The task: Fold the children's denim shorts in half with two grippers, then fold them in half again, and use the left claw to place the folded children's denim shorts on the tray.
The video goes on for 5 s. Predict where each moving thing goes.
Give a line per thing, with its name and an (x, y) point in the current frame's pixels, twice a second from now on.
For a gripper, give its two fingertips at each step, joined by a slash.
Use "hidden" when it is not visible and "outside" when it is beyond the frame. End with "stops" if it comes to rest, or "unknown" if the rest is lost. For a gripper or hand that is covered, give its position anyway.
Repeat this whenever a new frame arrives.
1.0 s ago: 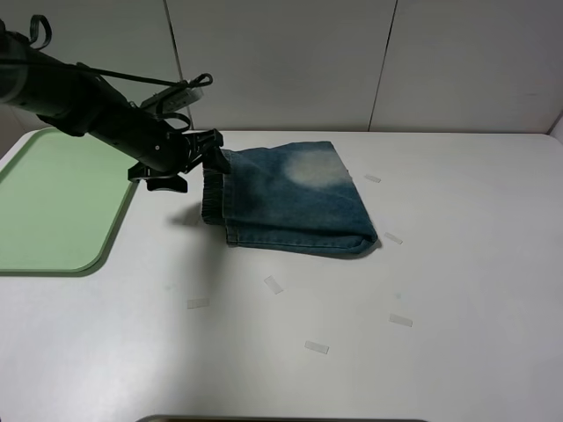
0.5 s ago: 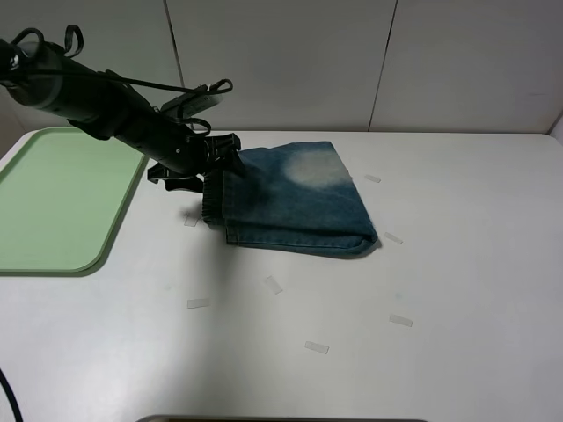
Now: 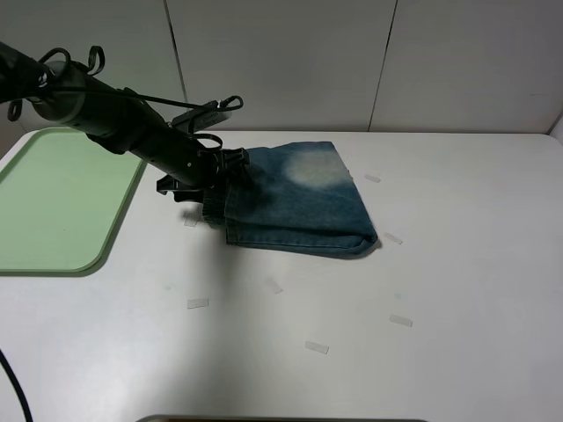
folded blue denim shorts: (287, 199) (286, 199) (284, 199) (215, 203) (117, 200) (70, 195) (59, 188) (58, 187) (57, 189) stops
black robot gripper: (249, 186)/(214, 199) (244, 182)/(222, 192) (239, 178)/(229, 185) (176, 170)/(170, 175) (90, 165)/(82, 170) (44, 161)/(36, 165) (39, 150)/(29, 155) (46, 145)/(16, 156) outside outside outside

